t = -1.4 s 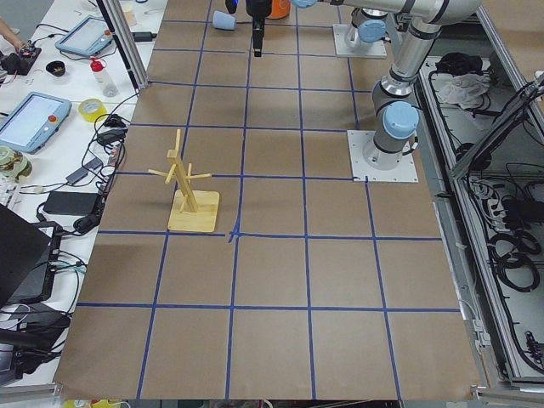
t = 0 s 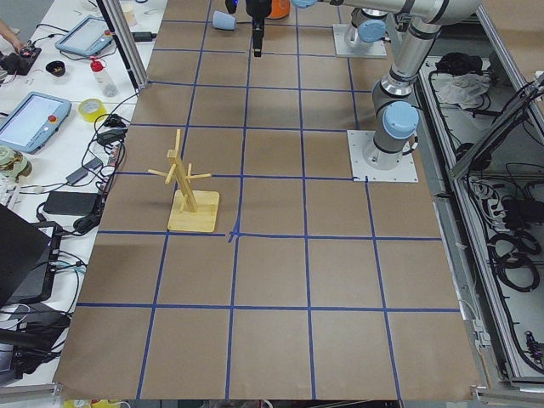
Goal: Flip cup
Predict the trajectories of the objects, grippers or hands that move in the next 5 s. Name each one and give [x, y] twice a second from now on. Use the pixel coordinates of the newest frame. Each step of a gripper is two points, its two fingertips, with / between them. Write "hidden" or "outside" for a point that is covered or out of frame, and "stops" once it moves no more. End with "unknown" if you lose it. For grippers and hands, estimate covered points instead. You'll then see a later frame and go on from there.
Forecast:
light blue cup: [224, 20] [224, 20] [224, 20] [224, 20] [224, 20] [224, 20] [224, 20] [224, 21] [222, 24] [216, 34] [214, 46]
robot's right gripper: outside outside outside [227, 12]/[232, 2] [224, 21]/[229, 11] [222, 26]/[227, 15] [220, 28]/[226, 17] [220, 31]/[225, 21] [220, 30]/[224, 21] [216, 32]/[214, 22] [222, 58]/[212, 48]

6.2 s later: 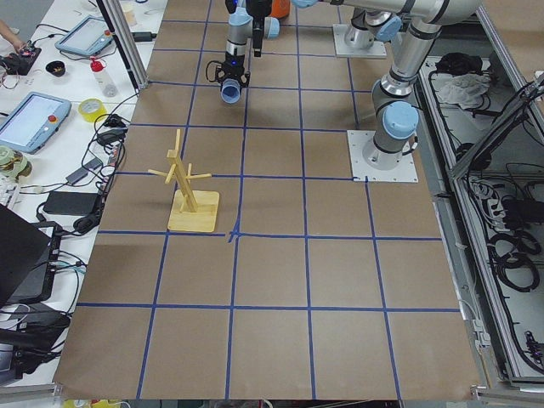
robot's left gripper: [258, 58]/[259, 40] [258, 58]/[259, 40] [258, 58]/[259, 41] [258, 58]/[259, 40] [257, 62]/[259, 44] [251, 75]/[254, 54] [239, 89]/[242, 67] [228, 101]/[230, 79] [226, 105]/[226, 83] [226, 103]/[226, 82] [228, 100]/[228, 81]
robot's right gripper: [239, 96]/[223, 93] [241, 100]/[225, 97] [243, 99]/[223, 96] [239, 86]/[220, 79] [238, 49]/[229, 37] [245, 9]/outside outside outside stops

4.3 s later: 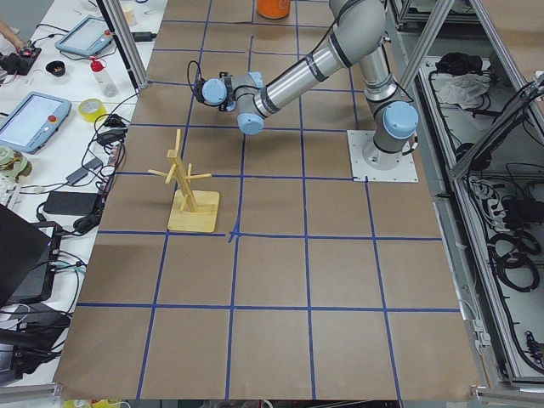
light blue cup: [227, 98] hidden hidden hidden [218, 89] [211, 110] [206, 127] [204, 136] stops
robot's left gripper: [226, 103]/[226, 82] [227, 102]/[227, 82] [228, 94]/[228, 82] [226, 84]/[226, 83] [218, 83]/[218, 82] [213, 105]/[213, 104] [209, 121]/[209, 121] [208, 129]/[208, 128] [208, 133]/[208, 131] [206, 124]/[212, 111] [223, 90]/[229, 75]

